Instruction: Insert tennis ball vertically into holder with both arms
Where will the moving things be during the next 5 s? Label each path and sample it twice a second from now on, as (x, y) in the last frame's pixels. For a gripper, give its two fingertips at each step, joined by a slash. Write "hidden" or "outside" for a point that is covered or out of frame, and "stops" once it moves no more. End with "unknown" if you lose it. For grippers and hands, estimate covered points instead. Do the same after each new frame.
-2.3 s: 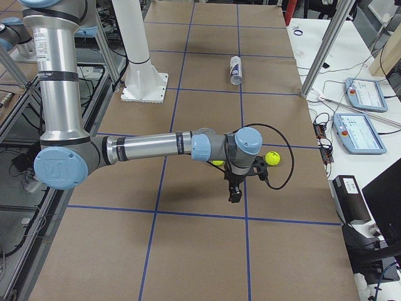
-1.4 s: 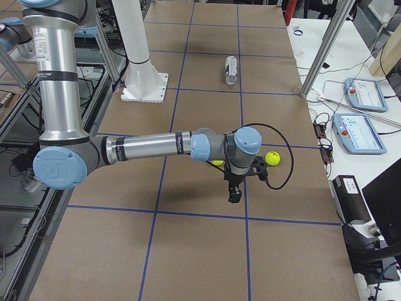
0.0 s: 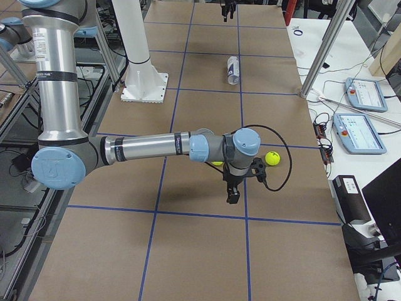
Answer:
robot's left gripper: (231, 25)/(224, 27) (231, 46)/(219, 48) (235, 56)/(221, 58) (231, 63)/(218, 66) (232, 72)/(219, 73) (234, 75)/(221, 76) (237, 75)/(224, 77) (239, 77)/(226, 79) stops

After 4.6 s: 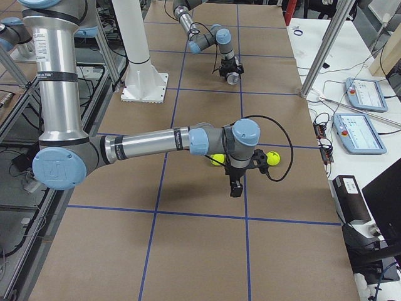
clear tennis ball can: (233, 70) (233, 71) (233, 71) (235, 70) (238, 66) (240, 63) (235, 62) (229, 63) (222, 65) (220, 69) (217, 73)
robot's left gripper: (239, 79)/(226, 81) (239, 80)/(226, 82) (240, 81)/(227, 83) (240, 81)/(229, 83) (246, 75)/(235, 77) (249, 64)/(238, 70) (247, 55)/(237, 59) (237, 54)/(226, 57) (230, 57)/(219, 61) (225, 61)/(214, 66) (222, 64)/(212, 68)
robot's right gripper: (228, 175)/(233, 195) (227, 175)/(232, 195) (227, 175)/(232, 195) (227, 175)/(232, 195) (229, 174)/(234, 193) (230, 172)/(235, 192) (231, 169)/(237, 188) (233, 160)/(239, 179) (233, 154)/(241, 173) (232, 150)/(239, 168) (231, 146)/(238, 164)

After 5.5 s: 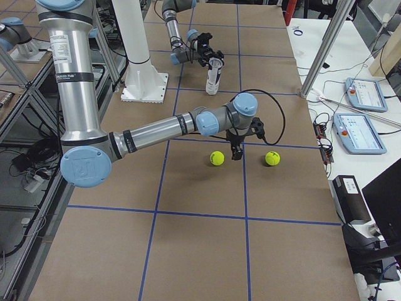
yellow tennis ball: (217, 158) (217, 158) (217, 158) (217, 157) (218, 155) (221, 142) (226, 124) (229, 104) (226, 79) (222, 63) (219, 60)
robot's right gripper: (228, 141)/(234, 158) (222, 145)/(226, 160) (218, 150)/(222, 165) (214, 152)/(218, 166) (215, 154)/(217, 164) (219, 142)/(222, 152) (224, 123)/(225, 134) (228, 101)/(227, 112) (225, 74)/(223, 84) (221, 56)/(218, 66) (217, 53)/(215, 63)

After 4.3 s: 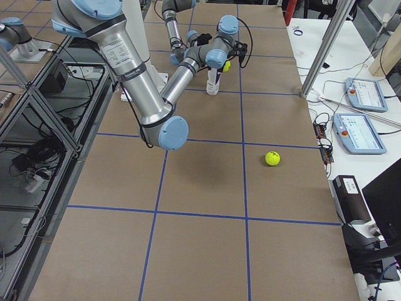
yellow tennis ball: (224, 65) (221, 61) (218, 58) (217, 59) (216, 63) hidden hidden hidden (212, 88) stops
yellow tennis ball: (272, 158) (272, 158) (272, 158) (272, 158) (272, 158) (272, 158) (272, 158) (272, 158) (272, 156) (271, 150) (270, 143)
robot's right gripper: (223, 62)/(220, 72) (219, 53)/(216, 63) (216, 53)/(214, 63) (215, 53)/(213, 63) (216, 50)/(213, 64) (220, 55)/(216, 69) (241, 81)/(238, 95) (271, 125)/(270, 139) (279, 144)/(278, 158) (273, 153)/(273, 165) (273, 157)/(274, 166)

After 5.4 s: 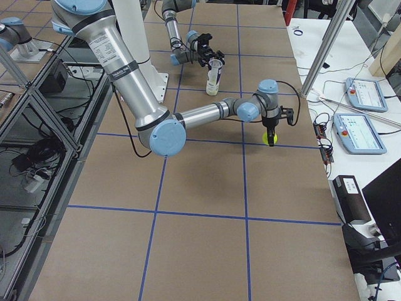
yellow tennis ball: (269, 138) (247, 101) (224, 65) (215, 53) (214, 53) (214, 54) (214, 55) (214, 66) (214, 79) stops
robot's left gripper: (223, 64)/(211, 69) (223, 64)/(211, 69) (223, 64)/(211, 69) (224, 64)/(211, 69) (223, 64)/(211, 69) (223, 65)/(211, 70) (223, 65)/(211, 70) (223, 64)/(211, 69) (223, 64)/(211, 69) (223, 61)/(210, 66) (219, 39)/(205, 43)
robot's right gripper: (272, 140)/(272, 149) (247, 88)/(243, 97) (223, 56)/(218, 65) (217, 51)/(212, 60) (216, 52)/(212, 61) (217, 54)/(212, 62) (217, 54)/(212, 63) (217, 55)/(213, 64) (218, 53)/(212, 65) (222, 57)/(215, 68) (228, 66)/(222, 78)

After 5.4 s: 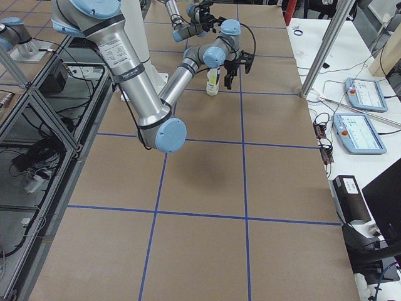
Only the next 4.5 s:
robot's left gripper: (229, 26)/(218, 32) (248, 18)/(242, 25) (256, 18)/(252, 28) (261, 18)/(258, 29) (261, 15)/(258, 25) (254, 7)/(253, 16) (240, 0)/(244, 5) outside/(236, 3) outside outside
robot's right gripper: (235, 78)/(230, 91) (247, 96)/(244, 109) (258, 108)/(256, 121) (264, 117)/(265, 131) (268, 127)/(270, 142) (268, 145)/(271, 161) (264, 162)/(267, 181) (260, 181)/(261, 202) (253, 190)/(255, 212) (251, 193)/(253, 214)

